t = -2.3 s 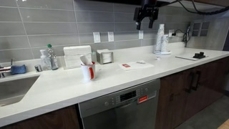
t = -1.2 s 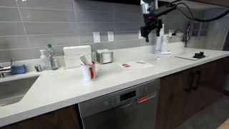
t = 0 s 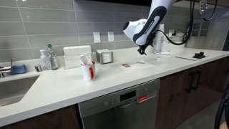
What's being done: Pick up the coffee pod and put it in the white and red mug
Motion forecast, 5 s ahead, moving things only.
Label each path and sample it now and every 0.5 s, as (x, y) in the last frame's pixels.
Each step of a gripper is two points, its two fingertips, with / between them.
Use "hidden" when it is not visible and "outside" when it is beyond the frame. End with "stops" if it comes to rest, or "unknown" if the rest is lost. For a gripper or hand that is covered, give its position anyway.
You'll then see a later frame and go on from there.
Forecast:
small white coffee pod: (158, 58) (158, 58) (158, 58) (158, 58) (158, 58) (158, 58) (158, 58) (158, 58) (158, 58) (156, 57) (147, 53)
gripper: (152, 47)/(146, 54) (153, 48)/(147, 55) (154, 49)/(148, 56) (159, 51)/(153, 58) (159, 52)/(154, 58) (160, 53)/(155, 59) (160, 52)/(155, 59) (159, 55)/(157, 58) (158, 56)/(157, 57) (156, 56)/(156, 56) (146, 51)/(146, 51)

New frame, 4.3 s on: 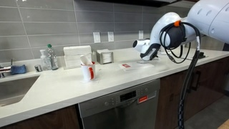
small white coffee pod: (158, 58) (151, 54) (139, 52) (131, 52) (129, 52) (123, 51) (108, 49) (92, 48) (84, 49) (81, 55) (86, 59)
gripper: (157, 56)/(157, 56) (150, 52)/(150, 53) (138, 50)/(138, 50) (130, 51)/(130, 51) (129, 51)/(129, 51) (121, 49)/(121, 49) (98, 45)/(98, 45) (81, 45)/(81, 45) (81, 46)/(81, 46) (77, 54)/(77, 54) (84, 58)/(84, 58)

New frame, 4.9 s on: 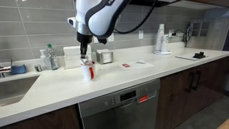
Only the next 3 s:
gripper: (83, 58)/(83, 58) (86, 59)/(86, 59) (85, 58)/(85, 60) (81, 52)/(79, 59) (95, 52)/(90, 56) (138, 46)/(134, 48) unknown

